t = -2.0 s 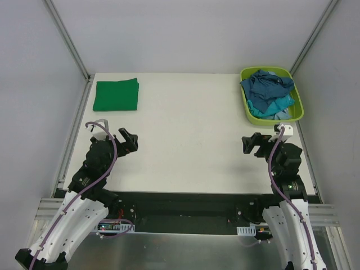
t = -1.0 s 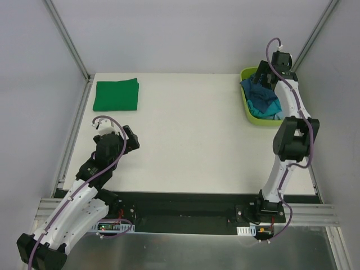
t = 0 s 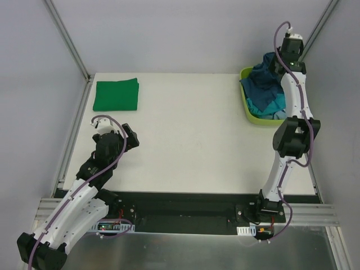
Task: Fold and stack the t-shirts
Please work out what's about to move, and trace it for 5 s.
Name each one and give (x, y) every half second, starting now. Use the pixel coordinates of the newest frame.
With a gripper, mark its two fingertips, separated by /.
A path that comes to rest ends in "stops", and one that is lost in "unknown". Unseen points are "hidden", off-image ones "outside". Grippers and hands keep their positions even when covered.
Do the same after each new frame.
dark blue t-shirt: (264, 82) (248, 63) (157, 102) (179, 134) (179, 134) (179, 134) (178, 133) (178, 133) (181, 135) (188, 140) (195, 145)
robot's left gripper: (115, 139)/(135, 133) (118, 139)/(137, 134) (115, 142)/(133, 135) (122, 150)/(140, 142) (125, 156)/(138, 147) (129, 151)/(135, 146) (131, 145)/(132, 144) (133, 141)/(133, 140) (134, 141)/(135, 141) (145, 155)/(145, 155) (146, 164)/(153, 162)
robot's right gripper: (273, 67)/(274, 67) (249, 28)/(250, 28) (198, 59)/(199, 59) (228, 124)/(245, 129) (188, 136)/(205, 131) (171, 141)/(187, 134) (169, 141)/(186, 134) (170, 139)/(186, 135) (194, 141)/(194, 141) (223, 149)/(223, 149) (233, 153)/(233, 153)

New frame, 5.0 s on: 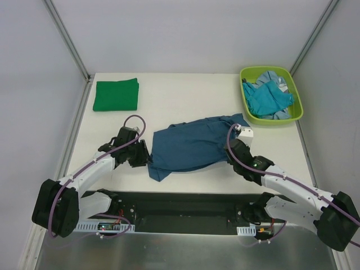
dark blue t-shirt: (195, 145) (195, 145) (189, 139) (187, 132) (198, 121) (177, 98) (181, 84) (194, 114) (200, 127) (200, 131) (199, 134)
robot's left gripper: (146, 163)/(152, 162) (151, 164)/(158, 162) (156, 158)/(157, 158) (139, 91)/(139, 91) (101, 53)/(102, 54) (116, 20)/(116, 20) (114, 61)/(115, 61) (176, 171)/(178, 171) (185, 156)/(203, 163) (160, 108)/(177, 105) (154, 121)/(171, 117)
robot's right gripper: (233, 153)/(233, 153) (230, 154)/(230, 154) (232, 152)/(232, 152) (258, 98)/(258, 98) (284, 69)/(284, 69) (234, 29)/(234, 29) (246, 57)/(246, 57) (252, 132)/(252, 132) (241, 131)/(261, 135) (197, 156)/(214, 153) (198, 162)/(215, 160)

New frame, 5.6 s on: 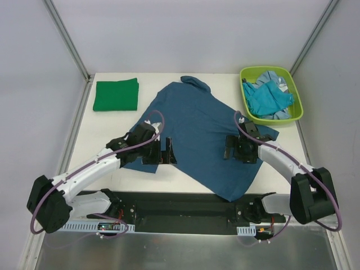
dark blue t-shirt: (199, 138) (193, 141) (187, 144) (180, 144) (177, 142) (178, 139) (179, 136) (180, 135) (180, 135) (181, 136) (183, 138)
robot's left gripper: (158, 162)/(176, 161) (152, 127)/(170, 122) (137, 142)/(153, 134) (121, 155)/(138, 145) (121, 146)/(138, 136) (127, 143)/(143, 133) (128, 143)/(145, 134) (129, 145)/(145, 135) (132, 150)/(148, 141) (133, 153)/(149, 144) (133, 157)/(149, 147)
robot's right gripper: (225, 158)/(243, 161) (223, 156)/(241, 159) (220, 151)/(238, 154) (216, 135)/(233, 137) (213, 125)/(229, 126) (208, 108)/(223, 108) (196, 106)/(210, 105) (213, 103)/(229, 100) (216, 151)/(233, 149) (223, 158)/(241, 161) (229, 159)/(247, 164)

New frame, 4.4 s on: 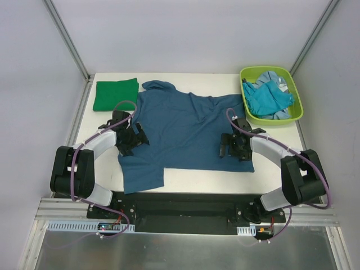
dark blue t-shirt: (181, 136) (183, 138) (183, 138) (185, 143) (187, 150) (187, 151) (187, 152) (187, 152) (187, 152) (186, 149) (186, 148)
robot's left gripper: (133, 153)/(149, 144) (133, 157)/(149, 147) (134, 139)/(150, 130) (146, 129)/(161, 121) (145, 153)/(162, 146) (152, 98)/(169, 92) (150, 100)/(166, 95) (154, 103)/(169, 100) (166, 105)/(172, 105) (172, 97)/(173, 98) (175, 85)/(190, 94)
robot's right gripper: (222, 157)/(240, 160) (229, 160)/(247, 166) (226, 151)/(244, 154) (212, 136)/(228, 138) (216, 147)/(233, 150) (217, 146)/(233, 150) (216, 148)/(233, 150) stops

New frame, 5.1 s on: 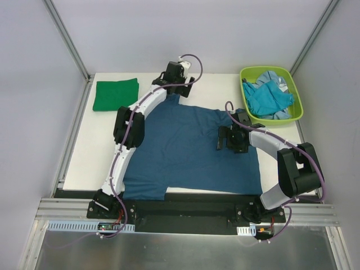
dark blue t-shirt: (186, 148) (186, 147) (186, 147) (186, 146) (186, 146) (185, 145) (183, 141) (183, 138) (183, 134) stops
robot's left gripper: (171, 85)/(187, 92) (158, 90)/(172, 87) (160, 86)/(173, 80) (158, 77)/(169, 70) (150, 82)/(165, 77) (156, 105)/(170, 99) (147, 97)/(161, 91) (148, 91)/(162, 85) (149, 85)/(164, 80) (144, 139)/(162, 135) (131, 186)/(144, 180)
robot's right gripper: (218, 149)/(235, 151) (218, 149)/(235, 152) (218, 148)/(235, 151) (219, 147)/(236, 150) (220, 132)/(238, 134) (213, 118)/(230, 119) (211, 110)/(226, 112) (212, 103)/(227, 105) (210, 100)/(226, 102) (219, 134)/(236, 136) (228, 146)/(246, 150)

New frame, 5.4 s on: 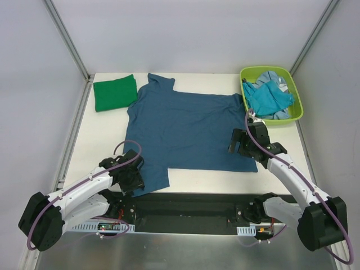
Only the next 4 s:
dark blue t-shirt: (183, 132) (183, 132) (185, 131) (185, 130) (187, 131) (191, 134) (191, 136) (190, 131) (190, 127)
robot's left gripper: (133, 193)/(141, 189) (139, 183)/(140, 183) (149, 171)/(149, 171) (150, 165)/(151, 164) (151, 161)/(151, 161) (152, 171)/(153, 171) (151, 170)/(151, 169) (151, 138)/(151, 137) (156, 122)/(157, 122)
robot's right gripper: (230, 148)/(248, 152) (231, 148)/(250, 153) (241, 161)/(257, 171) (245, 167)/(255, 174) (250, 169)/(250, 169) (259, 173)/(259, 173) (260, 175)/(260, 175) (259, 162)/(259, 162) (259, 147)/(259, 147)

